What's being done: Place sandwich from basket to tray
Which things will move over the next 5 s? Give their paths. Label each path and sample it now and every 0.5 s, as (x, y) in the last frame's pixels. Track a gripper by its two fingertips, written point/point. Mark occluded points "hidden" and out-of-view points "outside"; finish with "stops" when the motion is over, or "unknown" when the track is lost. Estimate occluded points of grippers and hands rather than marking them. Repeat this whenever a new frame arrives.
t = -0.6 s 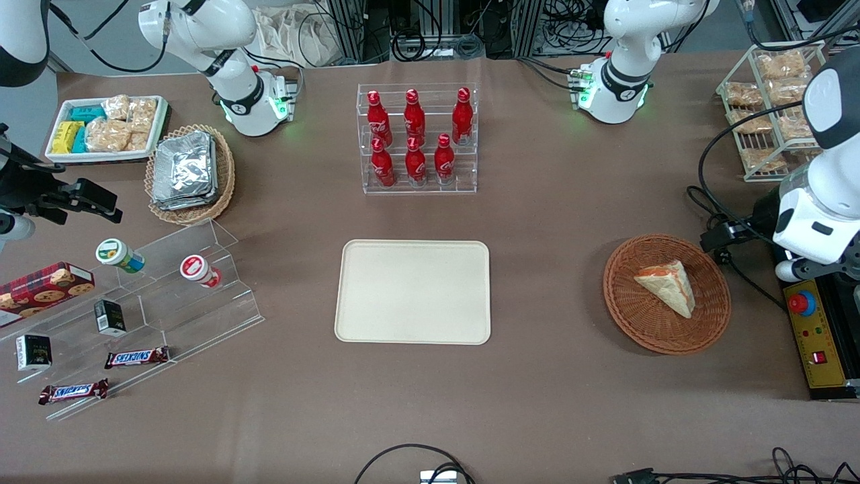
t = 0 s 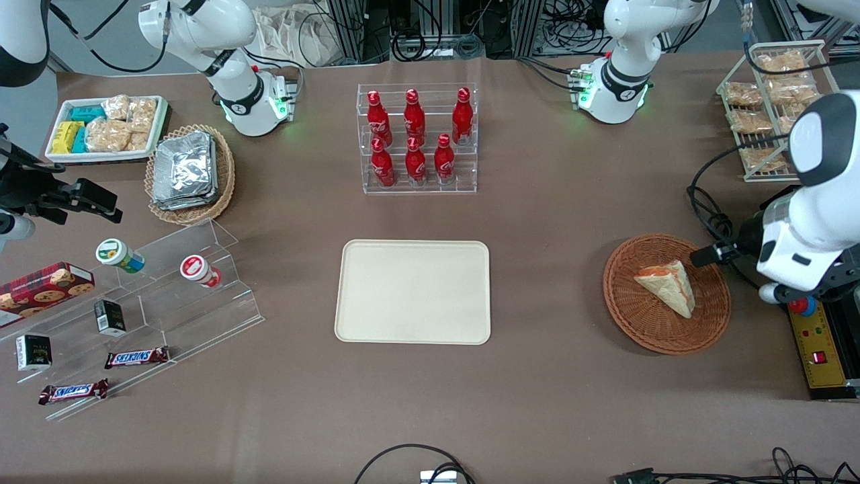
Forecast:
triangular sandwich: (669, 286) (669, 286) (669, 286) (669, 286) (667, 294) (654, 292) hidden hidden hidden hidden (458, 293)
gripper: (694, 261)/(738, 245) (667, 288)/(693, 260) (670, 292)/(688, 262) (667, 299)/(682, 269) (662, 299)/(670, 287) (624, 277)/(631, 270) (523, 274)/(531, 270) (471, 287)/(480, 285) (459, 286)/(467, 286) (449, 292)/(482, 292) (486, 269)/(528, 267)

